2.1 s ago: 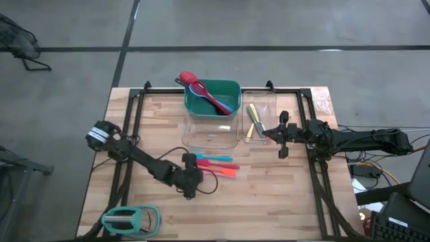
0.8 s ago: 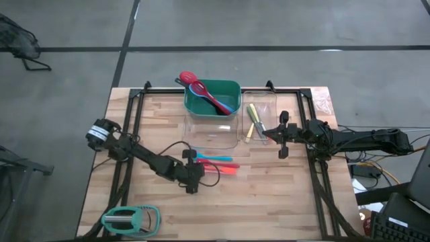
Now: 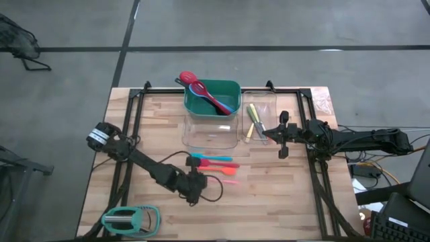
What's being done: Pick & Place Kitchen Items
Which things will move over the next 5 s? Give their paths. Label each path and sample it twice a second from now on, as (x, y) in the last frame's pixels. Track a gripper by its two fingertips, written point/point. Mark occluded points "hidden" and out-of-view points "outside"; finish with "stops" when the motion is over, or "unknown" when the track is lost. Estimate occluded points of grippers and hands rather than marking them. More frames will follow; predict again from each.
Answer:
pink silicone spatula: (216, 179) (216, 163) (214, 147) (211, 134) (205, 137) stops
robot's left gripper: (206, 179)/(206, 180) (204, 160)/(205, 161) (203, 140)/(203, 141) (199, 134)/(199, 134) (199, 131)/(200, 134) (205, 137)/(207, 143) (222, 171)/(222, 179) (231, 173)/(231, 180) (233, 170)/(233, 178) (231, 166)/(231, 177) (231, 166)/(231, 174)

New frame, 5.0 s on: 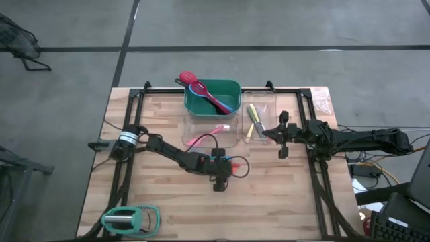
orange silicone spatula: (217, 170) (217, 170) (218, 174) (218, 180) (219, 181) (217, 162) (215, 139) (213, 131) (214, 134) stops
robot's left gripper: (231, 166)/(231, 174) (231, 171)/(231, 171) (233, 178)/(233, 178) (234, 190)/(234, 190) (231, 185)/(231, 185) (227, 163)/(227, 163) (225, 135)/(225, 135) (224, 128)/(224, 128) (223, 128)/(223, 131) (220, 141)/(220, 149) (210, 163)/(208, 173)

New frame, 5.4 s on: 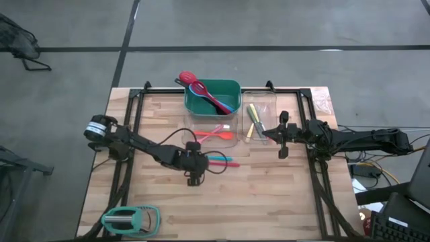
robot's left gripper: (205, 161)/(205, 170) (203, 159)/(203, 168) (204, 149)/(206, 157) (202, 144)/(206, 153) (206, 164)/(207, 174) (208, 160)/(209, 169) (208, 156)/(209, 159) (209, 158)/(209, 158) (208, 165)/(208, 166) (207, 157)/(207, 158) (206, 155)/(206, 155)

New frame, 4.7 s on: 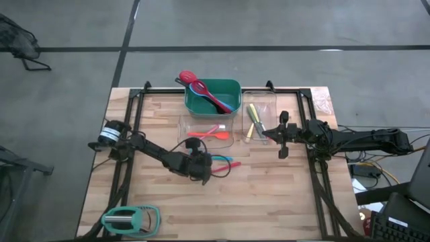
red silicone spatula: (218, 169) (219, 172) (220, 174) (220, 175) (220, 175) (220, 175) (220, 175) (220, 176) (219, 173) (213, 151) (208, 130)
blue silicone spatula: (210, 158) (210, 164) (210, 170) stops
robot's left gripper: (207, 155)/(207, 155) (206, 158)/(206, 158) (208, 168)/(208, 168) (213, 174)/(213, 175) (209, 176)/(210, 186) (207, 176)/(207, 187) (207, 176)/(207, 182) (208, 178)/(208, 180) (209, 174)/(209, 175) (200, 146)/(200, 147) (194, 135)/(194, 136)

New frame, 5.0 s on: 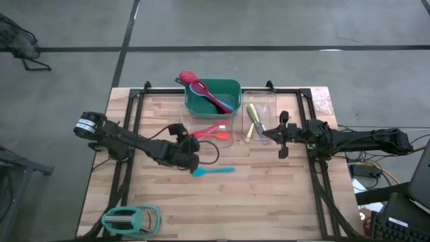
red silicone spatula: (208, 130) (206, 135) (206, 140) stops
robot's left gripper: (194, 135)/(194, 136) (194, 134)/(195, 136) (200, 146)/(202, 152) (198, 168)/(198, 174) (197, 167)/(199, 178) (196, 164)/(198, 176) (201, 166)/(203, 178) (198, 168)/(200, 178) (199, 175)/(200, 177) (201, 179)/(201, 179) (195, 168)/(196, 175)

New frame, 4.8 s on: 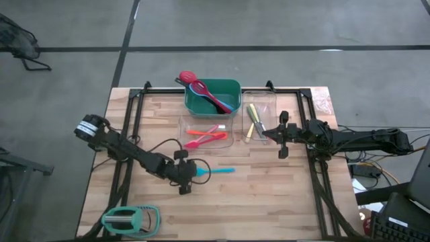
blue silicone spatula: (212, 171) (212, 171) (212, 170) (213, 170) (218, 178) (215, 159) (211, 156) (207, 162) (204, 171) stops
robot's left gripper: (197, 172)/(197, 175) (195, 167)/(196, 179) (196, 166)/(197, 176) (196, 169)/(197, 174) (200, 176)/(200, 177) (198, 162)/(198, 163) (190, 136)/(191, 137) (190, 133)/(191, 133) (200, 157)/(200, 158) (199, 162)/(199, 172) (200, 160)/(200, 171)

